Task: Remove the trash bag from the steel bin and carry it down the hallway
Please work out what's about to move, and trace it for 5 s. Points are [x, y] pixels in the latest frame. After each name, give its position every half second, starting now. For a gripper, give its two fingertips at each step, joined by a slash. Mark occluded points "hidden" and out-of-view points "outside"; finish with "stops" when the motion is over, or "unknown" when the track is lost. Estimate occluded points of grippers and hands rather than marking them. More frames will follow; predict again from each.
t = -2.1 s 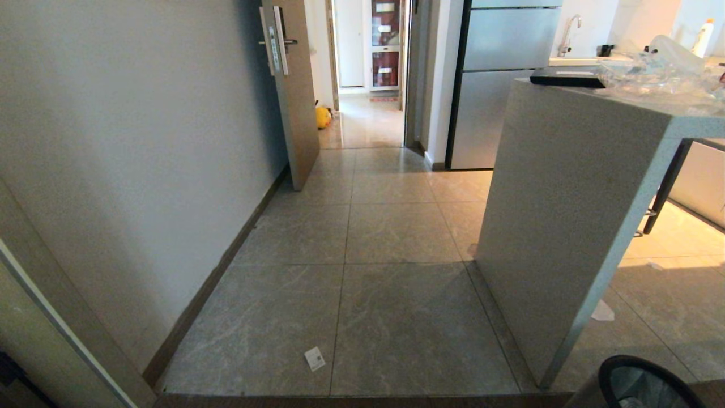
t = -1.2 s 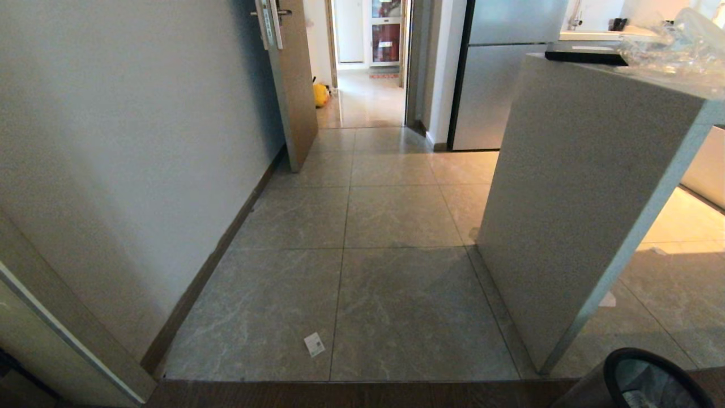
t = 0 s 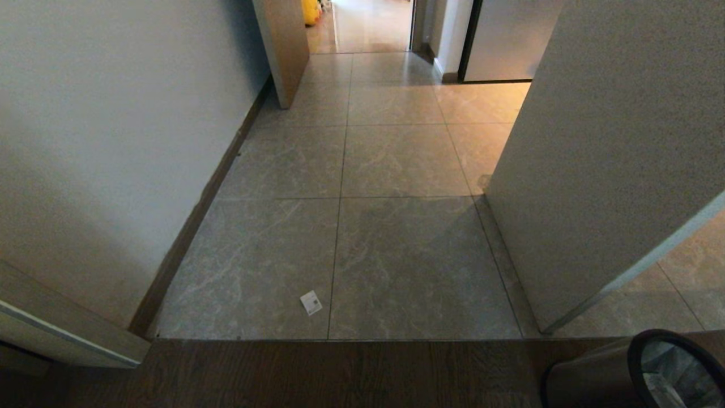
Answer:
white plastic trash bag with green print: [681, 376] [689, 373] [696, 369] stops
robot's right gripper: outside outside outside outside outside [677, 360]/[690, 362] [643, 363]/[699, 381] [628, 367]/[697, 394] [617, 358]/[686, 386] [598, 349]/[660, 376] [588, 346]/[646, 372]

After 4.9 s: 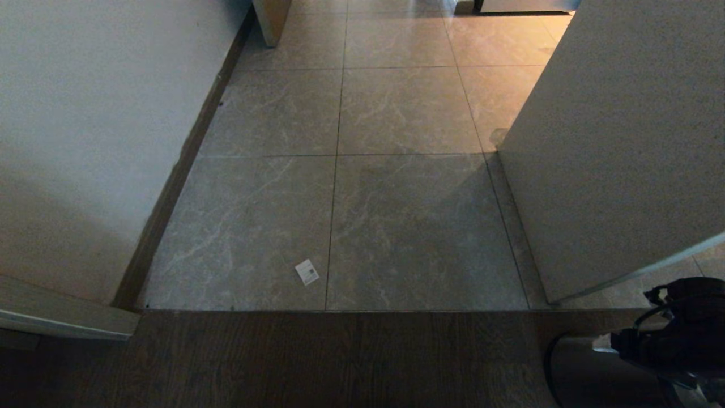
black-rimmed steel bin sleeve: [633, 367] [633, 367] [630, 367] [628, 367] [635, 366] [642, 365] [648, 361] [652, 355] [657, 354] [679, 347] [692, 336]
white plastic trash bag with green print: [696, 369] [696, 369] [693, 371] [691, 374] [699, 374] [706, 374] [710, 374] hidden hidden hidden hidden
robot's right gripper: [589, 346]/[647, 372] [587, 344]/[643, 370] [598, 346]/[630, 359] [616, 346]/[628, 350] [647, 353]/[661, 357] [661, 357]/[676, 361] [658, 335]/[671, 337] [666, 336]/[680, 339] [707, 342]/[722, 344] outside outside

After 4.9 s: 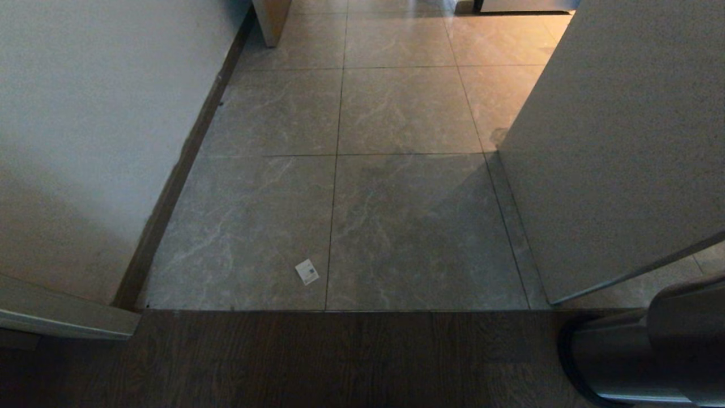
black-rimmed steel bin sleeve: [691, 340] [702, 311] hidden hidden hidden hidden hidden hidden hidden hidden hidden

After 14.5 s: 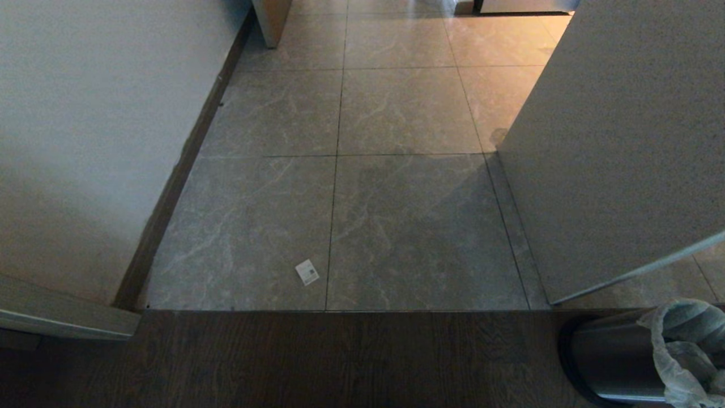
white plastic trash bag with green print: [688, 352] [687, 352] [686, 351] [687, 346] [691, 336] [682, 323] [662, 305] [617, 316] [572, 358] [599, 348] [632, 364]
robot's right gripper: outside outside outside outside outside outside outside [717, 276]/[718, 275] outside outside outside

